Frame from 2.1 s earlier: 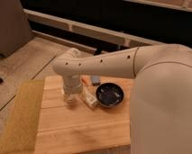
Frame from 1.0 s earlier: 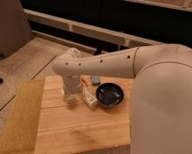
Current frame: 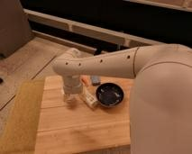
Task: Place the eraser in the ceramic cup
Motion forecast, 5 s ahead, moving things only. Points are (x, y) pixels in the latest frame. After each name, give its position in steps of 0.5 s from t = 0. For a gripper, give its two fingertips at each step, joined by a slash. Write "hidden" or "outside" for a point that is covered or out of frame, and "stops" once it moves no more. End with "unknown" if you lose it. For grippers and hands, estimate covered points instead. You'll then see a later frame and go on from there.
robot's right gripper: (67, 102)/(86, 100) (67, 102)/(86, 100) (67, 102)/(86, 100) (70, 98)/(88, 94) (67, 89)/(82, 82) (64, 86)/(80, 79) (68, 81)/(83, 74) (71, 74)/(84, 68) (66, 78)/(79, 71) (64, 80)/(75, 73) (63, 81)/(74, 73)

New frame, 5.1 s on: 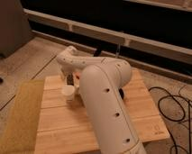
black eraser: (70, 79) (70, 79) (70, 79) (70, 79) (70, 79) (70, 79) (70, 79) (70, 79) (70, 79) (68, 77) (66, 75)
robot's right gripper: (63, 81)/(74, 73) (63, 76)/(76, 72) (64, 76)/(77, 73) (63, 77)/(76, 74) (60, 80)/(73, 76) (59, 82)/(71, 76) (61, 79)/(73, 74) (65, 80)/(77, 75) (65, 81)/(75, 77) (69, 79)/(70, 79) (65, 73)/(66, 73)

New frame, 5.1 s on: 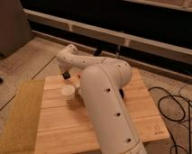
black eraser: (66, 74) (66, 73) (66, 76) (65, 78) (64, 77) (63, 76) hidden hidden hidden hidden hidden
robot's right gripper: (65, 72)/(65, 72) (64, 69)/(65, 69) (63, 73)/(64, 72) (63, 76)/(64, 76) (61, 76)/(62, 75) (60, 72)/(61, 71) (61, 74)/(62, 74) (59, 81)/(60, 80) (61, 82)/(62, 81) (63, 83)/(64, 82) (63, 81)/(64, 81)

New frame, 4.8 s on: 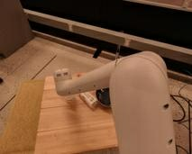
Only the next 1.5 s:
robot's right gripper: (63, 82)/(64, 81) (62, 84)/(63, 83) (63, 84)/(64, 84) (62, 87)/(66, 84)

